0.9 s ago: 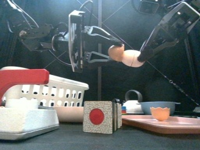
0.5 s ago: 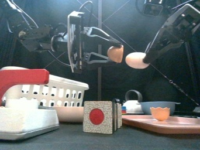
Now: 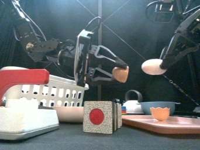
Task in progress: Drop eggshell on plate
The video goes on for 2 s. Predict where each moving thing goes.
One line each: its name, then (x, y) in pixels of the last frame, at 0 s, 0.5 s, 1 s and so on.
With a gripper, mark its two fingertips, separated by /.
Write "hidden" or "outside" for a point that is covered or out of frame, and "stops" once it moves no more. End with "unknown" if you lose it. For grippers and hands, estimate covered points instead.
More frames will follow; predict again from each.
orange half eggshell: (121, 74) (120, 87) (119, 90) (134, 99) (157, 112)
white toy egg: (154, 67) (155, 71) (156, 72) stops
robot's left gripper: (116, 77)/(121, 61) (114, 90)/(121, 77) (115, 90)/(122, 76) (114, 92)/(122, 78) (114, 92)/(122, 78)
robot's right gripper: (165, 60)/(158, 66) (166, 63)/(159, 69) (167, 66)/(159, 71) stops

